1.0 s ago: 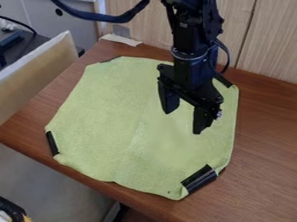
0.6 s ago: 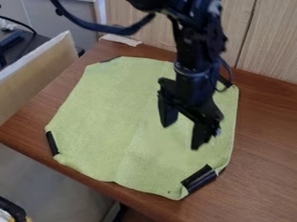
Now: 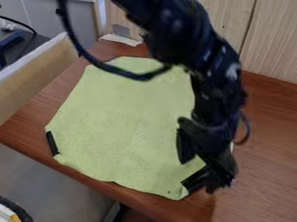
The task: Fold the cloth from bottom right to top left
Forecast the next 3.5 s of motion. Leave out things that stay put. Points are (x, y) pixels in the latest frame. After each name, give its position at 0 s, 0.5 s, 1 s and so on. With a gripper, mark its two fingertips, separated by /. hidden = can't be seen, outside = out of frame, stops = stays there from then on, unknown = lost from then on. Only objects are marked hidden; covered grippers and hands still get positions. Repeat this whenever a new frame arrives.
green cloth with black taped corners: (144, 124) (147, 125) (148, 126) (140, 117) (132, 108) (129, 107) stops
black robot gripper: (186, 162)/(211, 191) (197, 178)/(208, 186) (200, 178)/(207, 181) (180, 133)/(187, 136) (161, 89)/(167, 91) (131, 94)/(137, 95) (119, 95)/(133, 99) (112, 92)/(134, 99)

